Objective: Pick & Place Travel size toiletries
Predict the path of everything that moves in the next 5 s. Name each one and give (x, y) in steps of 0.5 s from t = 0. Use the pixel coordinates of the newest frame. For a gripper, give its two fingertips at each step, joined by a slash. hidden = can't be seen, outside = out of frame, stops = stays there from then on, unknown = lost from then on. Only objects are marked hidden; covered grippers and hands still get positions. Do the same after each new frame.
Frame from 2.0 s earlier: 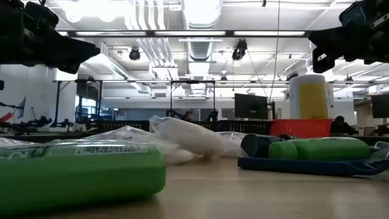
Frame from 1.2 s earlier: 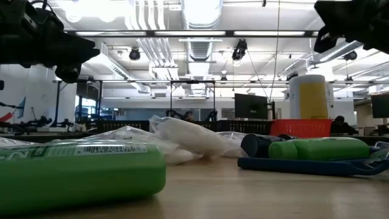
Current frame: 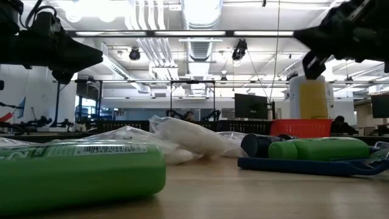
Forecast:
robot's right gripper: (291, 38)/(291, 38) (278, 55)/(278, 55) (261, 76)/(261, 76) (259, 62)/(259, 63) (288, 45)/(288, 45) (277, 54)/(267, 72) (279, 109)/(272, 115) (296, 119)/(287, 123) (296, 136)/(281, 135) (307, 158)/(285, 151) (300, 155)/(290, 152)

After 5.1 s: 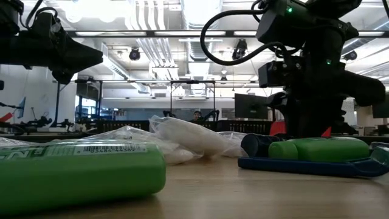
dark toiletry tube: hidden (304, 97) (304, 84) hidden hidden hidden hidden hidden hidden hidden hidden
robot's right gripper: (299, 153)/(291, 151) (298, 102)/(297, 101) (299, 89)/(302, 89) (289, 110)/(293, 111) (285, 112)/(293, 114) (284, 112)/(292, 114) (291, 109)/(296, 112) (313, 103)/(316, 107) (322, 133)/(325, 136) (325, 146)/(327, 150) (324, 142)/(325, 150)

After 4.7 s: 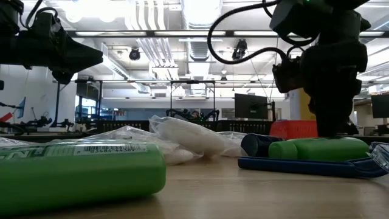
small green bottle: (320, 149) (320, 149) (315, 150) (315, 150) (317, 151) (319, 151) (318, 151) (318, 151) (317, 151) (317, 151) (309, 151)
blue disposable razor: (334, 152) (334, 152) (334, 152) (334, 152) (337, 153) (340, 154) (340, 152) (340, 150) (339, 148) (326, 116) (323, 126)
small clear plastic razor cap: hidden hidden hidden hidden hidden hidden hidden hidden (375, 134) (360, 120) (361, 129)
robot's right gripper: (323, 142)/(324, 148) (329, 143)/(330, 151) (325, 153)/(326, 159) (323, 149)/(321, 151) (331, 155)/(330, 157) (368, 159)/(360, 161) (378, 161)/(367, 161) (361, 163)/(358, 162) (343, 145)/(341, 145) (326, 123)/(325, 123) (325, 122)/(323, 124)

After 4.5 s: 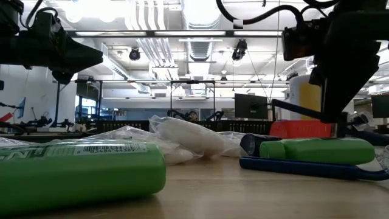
small green bottle: (317, 151) (309, 151) (301, 151) (292, 151) stops
blue disposable razor: (326, 116) (323, 126) (319, 136) (316, 147) (316, 147) (317, 148) (318, 149) (319, 139) (314, 118) (291, 104) (246, 85)
small clear plastic razor cap: (360, 120) (361, 129) (362, 137) (363, 145) stops
robot's right gripper: (326, 123)/(325, 123) (325, 122)/(323, 124) (321, 149)/(316, 144) (313, 139)/(309, 136) (311, 140)/(307, 139) (316, 155)/(312, 152) (321, 157)/(319, 157) (320, 148)/(319, 148) (308, 115)/(307, 116) (295, 112)/(295, 113) (240, 87)/(241, 89)

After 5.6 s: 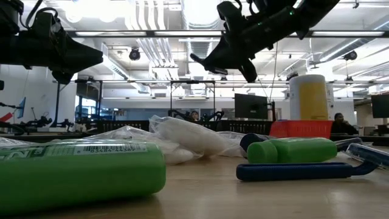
blue disposable razor: (208, 65) (190, 83) hidden hidden hidden hidden hidden hidden hidden hidden hidden
small clear plastic razor cap: (363, 145) (363, 145) (363, 145) (363, 145) (363, 145) (363, 145) (363, 145) (363, 145) (361, 144) (350, 135) (339, 127)
robot's right gripper: (203, 65)/(204, 67) (183, 83)/(184, 85) (176, 113)/(177, 115) (180, 120)/(186, 125) (234, 113)/(242, 114) (332, 122)/(335, 120) (355, 137)/(352, 132) (361, 145)/(356, 138) (357, 146)/(352, 142) (361, 149)/(358, 146) (360, 148)/(360, 148)

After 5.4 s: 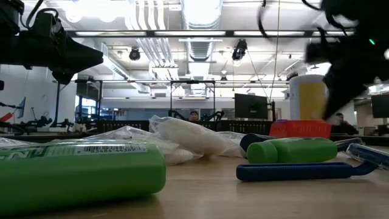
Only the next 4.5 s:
small clear plastic razor cap: (329, 120) (254, 84) (211, 102) (189, 116) hidden hidden hidden hidden hidden hidden
robot's right gripper: (322, 119)/(322, 119) (239, 76)/(240, 76) (202, 94)/(202, 95) (183, 119)/(184, 120) (234, 103)/(239, 106) (316, 105)/(315, 111) (326, 138)/(326, 138) (330, 151)/(330, 151) (326, 118)/(327, 121) (358, 103)/(368, 119)

